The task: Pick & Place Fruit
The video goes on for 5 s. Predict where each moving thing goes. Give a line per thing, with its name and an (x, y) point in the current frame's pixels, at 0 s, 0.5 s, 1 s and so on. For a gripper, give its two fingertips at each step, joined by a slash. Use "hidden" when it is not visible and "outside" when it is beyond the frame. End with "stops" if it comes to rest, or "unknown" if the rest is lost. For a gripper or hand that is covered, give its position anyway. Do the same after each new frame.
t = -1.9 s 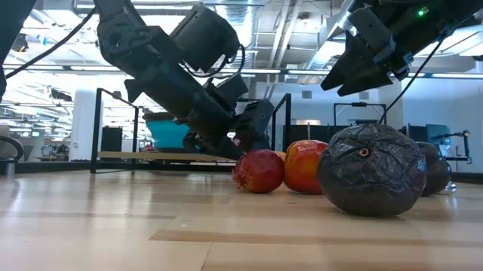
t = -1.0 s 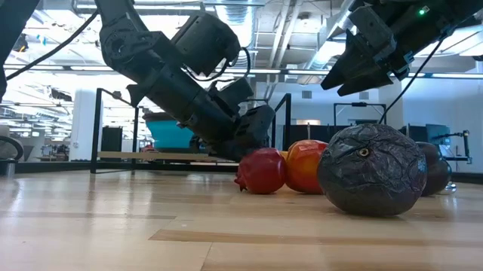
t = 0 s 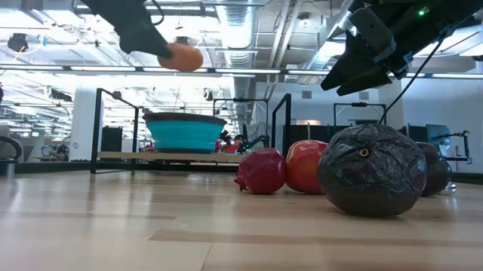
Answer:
red apple: (309, 166) (309, 166) (309, 166) (309, 166) (309, 166) (309, 166) (309, 166) (294, 115) (278, 63) (262, 11) (233, 8)
robot's left gripper: (169, 49)/(171, 56) (167, 88)/(165, 97) (167, 96)/(162, 108) (162, 72)/(164, 83) (193, 56)/(192, 48) (217, 102)/(217, 100) (230, 104)/(232, 101) (232, 102)/(234, 98) (240, 87)/(243, 80) outside (224, 9)/(228, 7)
robot's right gripper: (322, 88)/(337, 94) (320, 85)/(336, 92) (318, 86)/(335, 92) (316, 86)/(334, 93) (297, 95)/(296, 111) (315, 113)/(300, 126) (307, 174)/(291, 172) (289, 115)/(285, 126) outside/(277, 15) outside/(248, 23) outside/(217, 16)

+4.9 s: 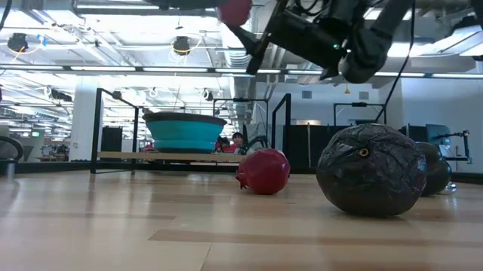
red apple: (235, 8) (229, 9) (227, 13) (228, 12) (229, 12) (229, 12) (229, 12) (229, 12) (230, 12) (216, 25) (203, 37)
robot's left gripper: (222, 4)/(224, 2) (233, 6)/(242, 3) outside outside (234, 4)/(240, 3) (236, 5)/(240, 12) outside/(240, 2) outside/(240, 1) outside/(238, 8) (233, 10)/(236, 14) (221, 2)/outside
robot's right gripper: outside/(221, 18) outside/(215, 16) outside/(213, 20) outside/(212, 21) outside/(216, 12) outside/(219, 4) outside/(218, 8) outside/(217, 20) outside/(217, 19) (228, 4)/(213, 42) (237, 43)/(228, 89)

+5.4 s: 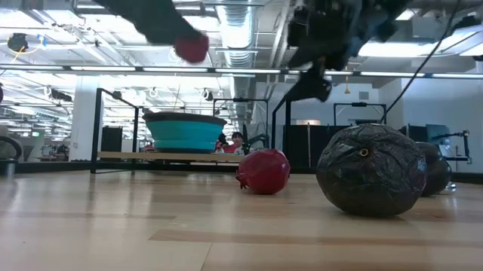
red apple: (192, 47) (207, 95) (208, 105) (209, 116) (210, 120) stops
smooth dark avocado: (424, 169) (424, 169) (424, 169) (424, 169) (424, 169) (424, 169) (419, 169) (414, 169) hidden (287, 168) (276, 168)
dark red pomegranate: (264, 172) (264, 172) (264, 172) (264, 172) (264, 172) (264, 172) (264, 172) (264, 172) (263, 172) (250, 171) (250, 171)
robot's left gripper: (197, 47)/(199, 40) (206, 95)/(216, 92) (202, 111)/(214, 110) (200, 111)/(214, 110) (208, 55)/(215, 42) (203, 30)/(194, 3) (202, 35)/(196, 8) stops
robot's right gripper: (287, 69)/(284, 99) (276, 94)/(293, 101) (254, 90)/(272, 100) (254, 87)/(272, 98) (255, 92)/(270, 100) (387, 80)/(368, 101) (481, 151)/(420, 147) (437, 183)/(381, 161) (434, 178)/(363, 150) (357, 165)/(312, 148) (276, 101)/(264, 120)

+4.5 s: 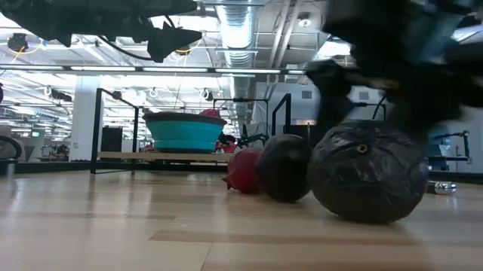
smooth dark avocado: (287, 168) (276, 168) (273, 169) (280, 169) (265, 146) (234, 61) (233, 46) (237, 46) (236, 44) (212, 28) (194, 68)
dark red pomegranate: (250, 171) (250, 171) (248, 171) (229, 170) stops
robot's left gripper: (202, 35)/(197, 8) (202, 37)/(197, 10) (203, 43)/(197, 18) (202, 45)/(192, 16) outside outside (236, 33)/(220, 25) (247, 47)/(238, 45) (247, 41)/(238, 38) (224, 19)/(213, 2) (195, 77)/(203, 71)
robot's right gripper: (357, 165)/(312, 148) (276, 101)/(264, 120) (263, 152)/(273, 167) (264, 178)/(276, 176) (221, 134)/(237, 143) (217, 25)/(213, 55) (229, 28)/(219, 54) (232, 26)/(220, 53) (233, 24)/(219, 56) (254, 75)/(245, 105) (231, 79)/(246, 91)

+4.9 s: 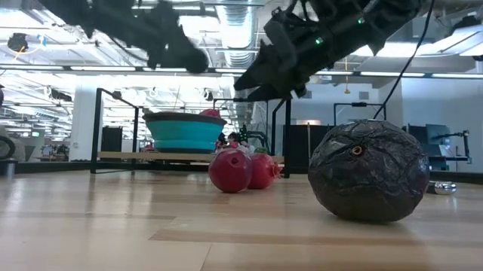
smooth dark avocado: (195, 61) (189, 98) (185, 111) stops
bright red pomegranate: (260, 171) (260, 171) (260, 171) (260, 171) (260, 171) (259, 170) (225, 113) (206, 93) (207, 114) (204, 115) (202, 116)
robot's left gripper: (197, 65)/(204, 57) (186, 110)/(197, 110) (180, 102)/(193, 101) (186, 57)/(191, 42) (197, 49)/(190, 30) (197, 61)/(189, 43) (161, 66)/(154, 48) (143, 100)/(140, 85) (145, 97)/(142, 81) (145, 96)/(142, 79) (155, 72)/(143, 52)
robot's right gripper: (234, 88)/(247, 99) (230, 74)/(245, 89) (231, 72)/(246, 87) (286, 52)/(279, 76) (259, 162)/(267, 164) (242, 177)/(252, 176) (201, 89)/(210, 98) (197, 98)/(207, 103) (196, 115)/(210, 120) (189, 90)/(203, 97) (236, 49)/(246, 54)

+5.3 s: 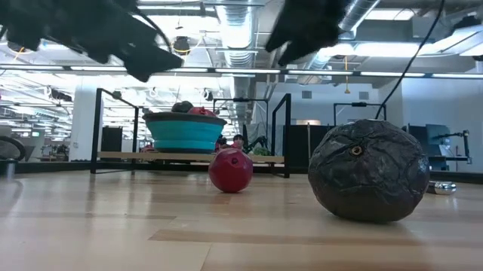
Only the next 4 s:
dark red pomegranate: (230, 170) (230, 170) (230, 170) (230, 170) (219, 117) (185, 58) (157, 91) hidden hidden
robot's left gripper: (182, 63)/(159, 40) (223, 151)/(236, 122) (224, 169)/(247, 144) (239, 175)/(250, 164) (244, 130)/(246, 118) (186, 61)/(194, 55) (155, 97)/(166, 95) (152, 102)/(167, 99) (173, 71)/(181, 55)
robot's right gripper: (265, 52)/(277, 65) (285, 58)/(299, 67) (324, 38)/(338, 45) (361, 59)/(373, 71) (352, 61)/(367, 73) (302, 61)/(321, 69) (280, 57)/(298, 65) (277, 51)/(295, 61) (293, 15)/(299, 36)

